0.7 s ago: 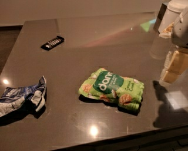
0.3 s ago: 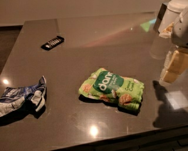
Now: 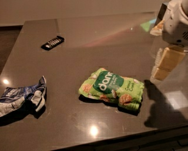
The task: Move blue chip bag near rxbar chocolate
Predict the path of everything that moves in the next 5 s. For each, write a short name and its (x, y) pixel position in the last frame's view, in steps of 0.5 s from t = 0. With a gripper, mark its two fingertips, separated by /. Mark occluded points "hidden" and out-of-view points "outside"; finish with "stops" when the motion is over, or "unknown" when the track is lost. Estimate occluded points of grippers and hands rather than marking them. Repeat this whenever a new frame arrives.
blue chip bag: (21, 98) (21, 98) (21, 98) (21, 98) (21, 98) (21, 98) (21, 98) (21, 98) (21, 99) (20, 97) (20, 93)
robot gripper: (155, 81)/(152, 33) (132, 82)/(128, 33) (110, 86)/(107, 38) (90, 93)/(88, 46) (63, 102)/(65, 55) (61, 101)/(62, 55) (52, 104)/(55, 59) (42, 108)/(46, 65) (34, 110)/(41, 75) (32, 107)/(37, 85) (34, 96)/(36, 90)

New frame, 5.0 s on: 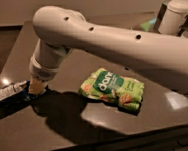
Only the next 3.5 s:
blue chip bag: (20, 93) (21, 77) (23, 61) (32, 52) (40, 47) (44, 46) (47, 51) (50, 56)
robot gripper: (34, 96)/(36, 90) (35, 80)/(37, 75) (36, 65)/(38, 60) (45, 55)/(46, 51) (51, 51)/(52, 47) (54, 49)/(56, 45) (52, 54)/(57, 42) (50, 59)/(57, 40)

